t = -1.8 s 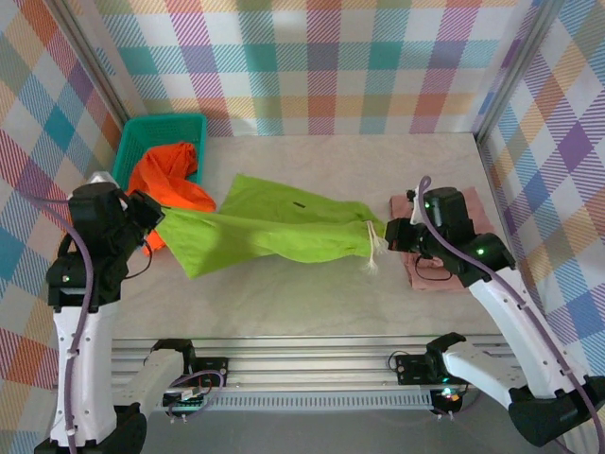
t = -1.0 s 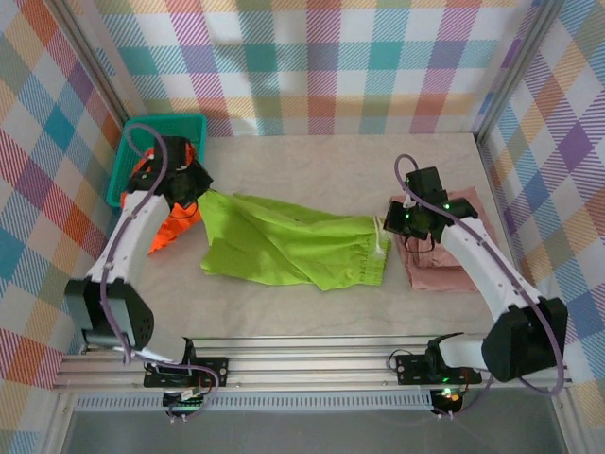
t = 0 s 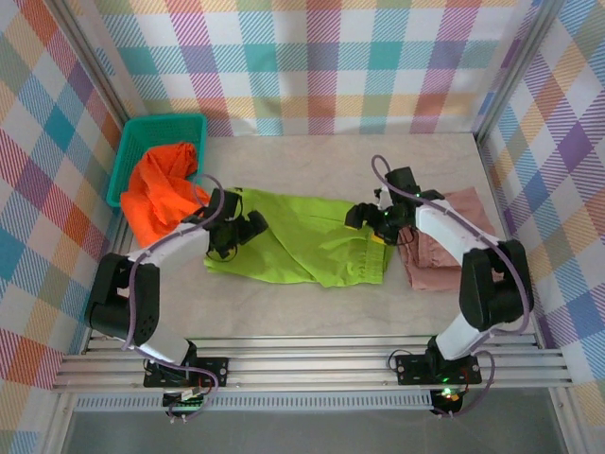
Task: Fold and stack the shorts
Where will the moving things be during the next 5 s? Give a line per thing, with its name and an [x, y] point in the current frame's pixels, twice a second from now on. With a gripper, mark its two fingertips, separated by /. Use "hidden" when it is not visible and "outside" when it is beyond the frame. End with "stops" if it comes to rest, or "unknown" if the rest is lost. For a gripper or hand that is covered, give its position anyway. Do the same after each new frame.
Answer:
green shorts: [299, 237] [292, 242] [286, 248] [283, 251] [286, 252] [287, 253] [287, 252] [286, 252] [318, 240] [337, 233] [325, 243]
robot's left gripper: [235, 244]/[261, 226] [214, 278]/[240, 258] [214, 258]/[239, 236] [218, 284]/[243, 263] [202, 288]/[228, 267] [219, 260]/[244, 240] [225, 282]/[249, 262] [222, 282]/[247, 263] [212, 276]/[239, 257] [227, 270]/[251, 252] [240, 271]/[263, 255]
robot's right gripper: [349, 225]/[371, 236] [342, 230]/[365, 240] [337, 208]/[359, 218] [341, 252]/[364, 263] [355, 250]/[379, 262] [368, 233]/[396, 241] [363, 244]/[387, 252] [368, 249]/[370, 250] [388, 208]/[390, 208] [401, 180]/[403, 179] [349, 197]/[350, 196]

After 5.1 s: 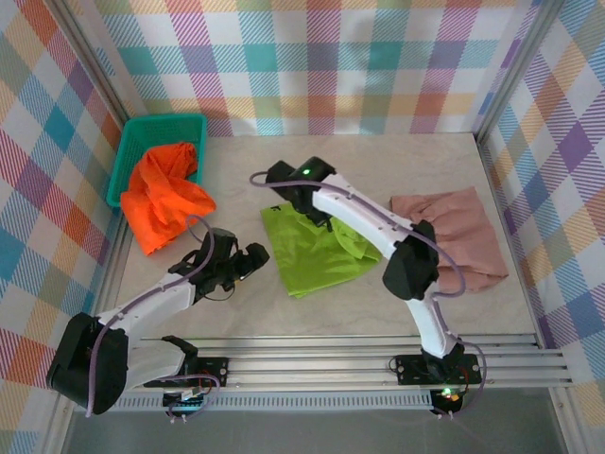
green shorts: [321, 246] [316, 249] [312, 251] [313, 250] [314, 250] [314, 250] [314, 250] [314, 250] [315, 244] [303, 237] [306, 238]
robot's left gripper: [242, 273]/[264, 257] [237, 275]/[259, 256] [245, 247]/[265, 225] [284, 230]/[303, 209] [269, 239]/[290, 222] [267, 239]/[286, 230] [275, 245]/[288, 240] [280, 247]/[286, 245] [283, 222]/[283, 222] [263, 230]/[263, 230] [253, 231]/[272, 225]
robot's right gripper: [337, 205]/[338, 204] [277, 249]/[299, 240] [294, 218]/[319, 224] [310, 248]/[334, 260] [316, 258]/[339, 270] [327, 240]/[352, 250] [329, 244]/[354, 254] [329, 248]/[354, 258] [334, 249]/[360, 259] [338, 252]/[363, 262] [329, 250]/[344, 255]

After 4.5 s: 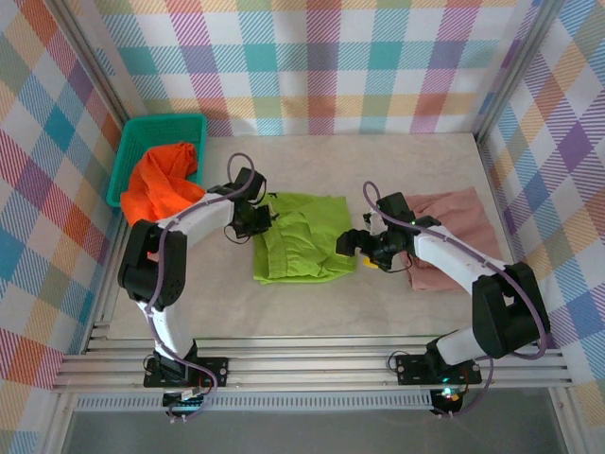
green shorts: [303, 237] [306, 238] [309, 238] [309, 239] [306, 239] [303, 240] [301, 241] [300, 241] [304, 239] [315, 238] [326, 236]
robot's left gripper: [263, 230]/[263, 229] [253, 231]/[272, 225] [265, 271]/[284, 263] [282, 266]/[282, 266] [262, 272]/[262, 272] [248, 243]/[278, 232] [266, 256]/[293, 242] [257, 266]/[284, 254] [258, 263]/[284, 251] [258, 263]/[284, 251] [251, 261]/[278, 248]
robot's right gripper: [338, 252]/[363, 262] [329, 250]/[344, 255] [330, 258]/[342, 262] [331, 259]/[344, 263] [339, 263]/[354, 268] [335, 245]/[362, 251] [341, 229]/[366, 235] [332, 233]/[355, 240] [326, 232]/[343, 241] [322, 234]/[335, 241] [330, 234]/[331, 234]

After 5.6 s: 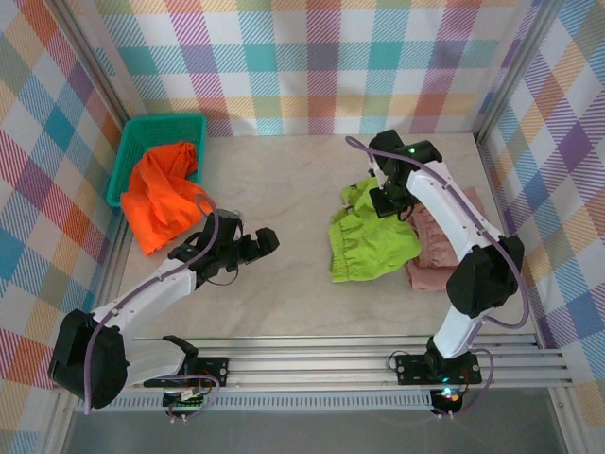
green shorts: [373, 232] [418, 227] [441, 227] [454, 229] [460, 230] stops
orange shorts: [164, 196] [164, 196] [164, 196] [164, 196] [164, 196] [164, 196] [166, 196] [172, 180] [183, 139] [307, 174] [305, 207]
robot's left gripper: [247, 254]/[273, 241] [247, 254]/[274, 240] [247, 255]/[274, 241] [249, 250]/[275, 237] [219, 226]/[249, 211] [136, 185]/[169, 164] [152, 185]/[176, 176] [165, 173]/[165, 172] [167, 75]/[167, 74] [273, 88]/[274, 88] [234, 156]/[260, 144]
robot's right gripper: [389, 211]/[391, 211] [423, 199]/[424, 199] [461, 200]/[463, 199] [477, 207]/[500, 196] [437, 193]/[475, 195] [397, 214]/[425, 222] [393, 212]/[420, 220] [393, 214]/[420, 222] [399, 209]/[425, 215] stops

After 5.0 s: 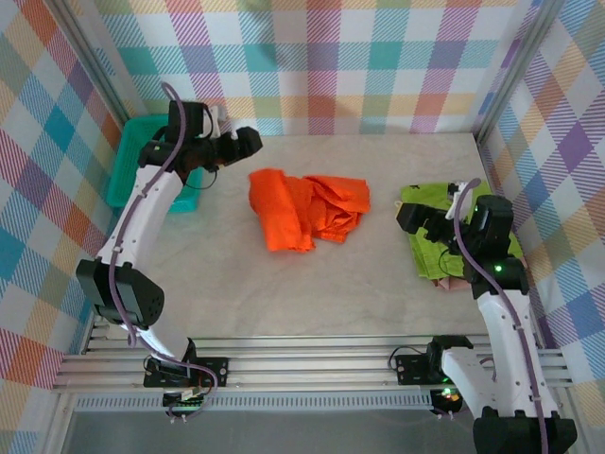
orange shorts: [305, 207] [302, 212] [302, 212] [308, 210] [333, 201] [342, 197] [333, 187] [369, 170] [317, 229] stops
robot's left gripper: [234, 155]/[260, 143] [270, 189]/[300, 189] [259, 215]/[283, 218] [269, 219]/[270, 219] [279, 182]/[280, 182] [267, 178]/[268, 177] [311, 132]/[311, 132] [329, 110]/[336, 107] [248, 135]/[272, 123] [277, 187]/[302, 180] [293, 200]/[313, 197]
robot's right gripper: [401, 207]/[428, 212] [374, 216]/[400, 223] [349, 195]/[370, 203] [357, 204]/[358, 204] [404, 131]/[406, 131] [359, 111]/[361, 111] [374, 128]/[376, 128] [341, 138]/[342, 138] [253, 260]/[278, 243] [343, 203]/[373, 208] [362, 233]/[391, 243]

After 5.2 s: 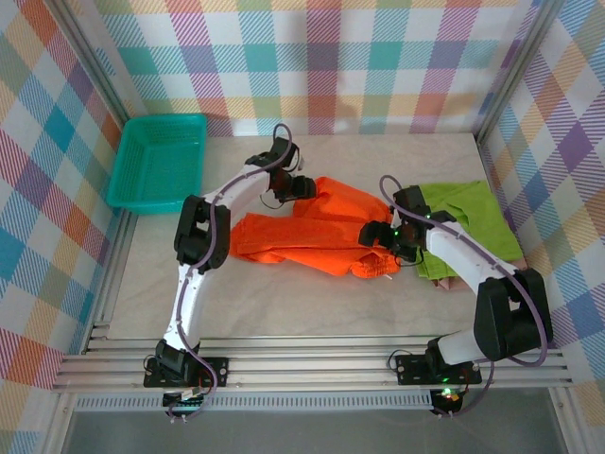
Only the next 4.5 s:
orange shorts: [317, 229] [317, 229] [312, 187] [306, 219] [306, 217] [306, 217] [303, 215] [301, 210] [297, 209] [291, 214]
robot's left gripper: [298, 198]/[312, 196] [304, 198]/[305, 198] [266, 115]/[266, 115] [245, 154]/[271, 147] [231, 216]/[259, 206] [240, 231]/[261, 222] [254, 228]/[256, 227] [235, 203]/[235, 203] [196, 246]/[229, 233] [198, 266]/[226, 248]
robot's right gripper: [364, 241]/[392, 252] [376, 248]/[383, 251] [386, 197]/[387, 197] [349, 256]/[374, 247] [346, 205]/[372, 212] [353, 189]/[372, 202] [359, 192]/[363, 196] [369, 178]/[370, 178] [366, 159]/[381, 168] [321, 213]/[342, 220]

